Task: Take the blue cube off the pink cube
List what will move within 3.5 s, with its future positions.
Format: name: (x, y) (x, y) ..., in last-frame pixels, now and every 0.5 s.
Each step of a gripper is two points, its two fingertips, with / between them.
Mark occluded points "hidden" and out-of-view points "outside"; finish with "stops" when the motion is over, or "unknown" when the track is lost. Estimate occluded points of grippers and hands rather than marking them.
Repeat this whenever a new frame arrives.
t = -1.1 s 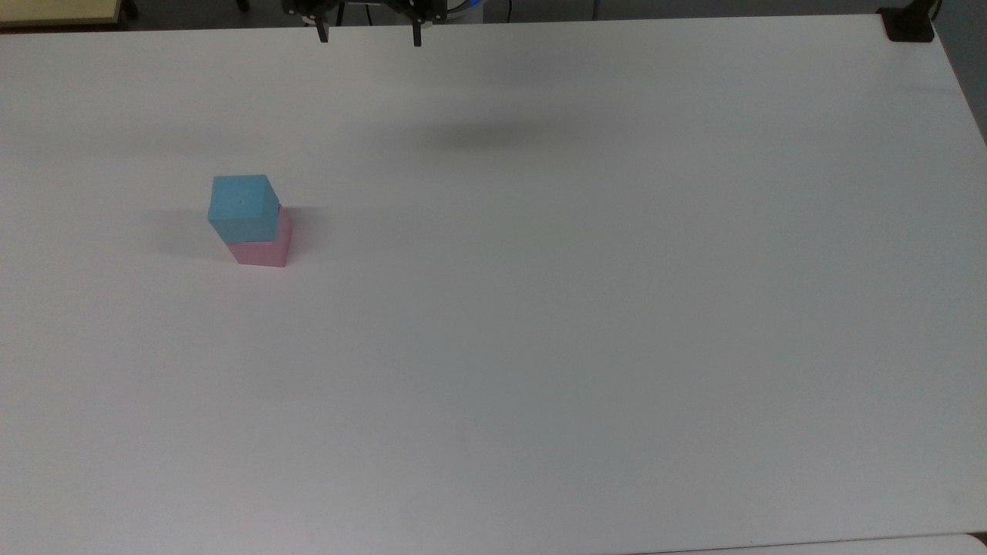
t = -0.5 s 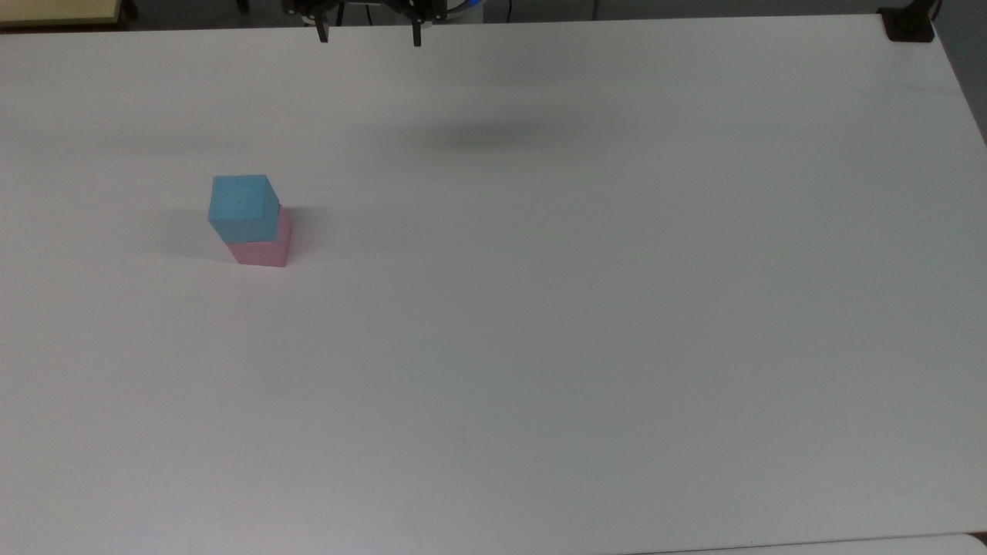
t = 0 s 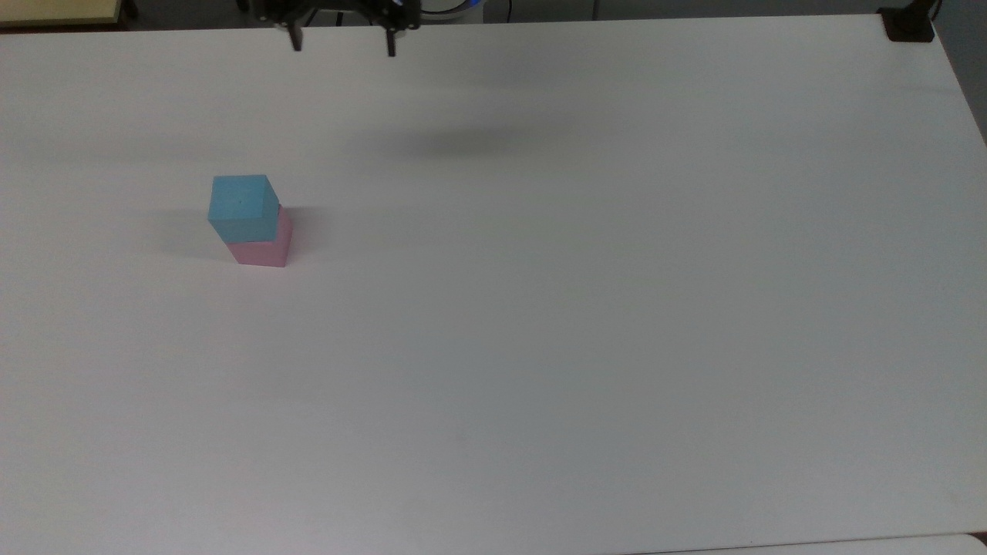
blue cube: (244, 208) (244, 208) (244, 208) (241, 209) (252, 226) (300, 288) (379, 361) (382, 367)
gripper: (302, 45)/(387, 51) (194, 112)/(277, 120) (188, 189)/(263, 195) (205, 205)/(263, 206) (218, 215)/(266, 215) (281, 285)/(331, 284) (350, 358)/(396, 358) (336, 353)/(409, 356)

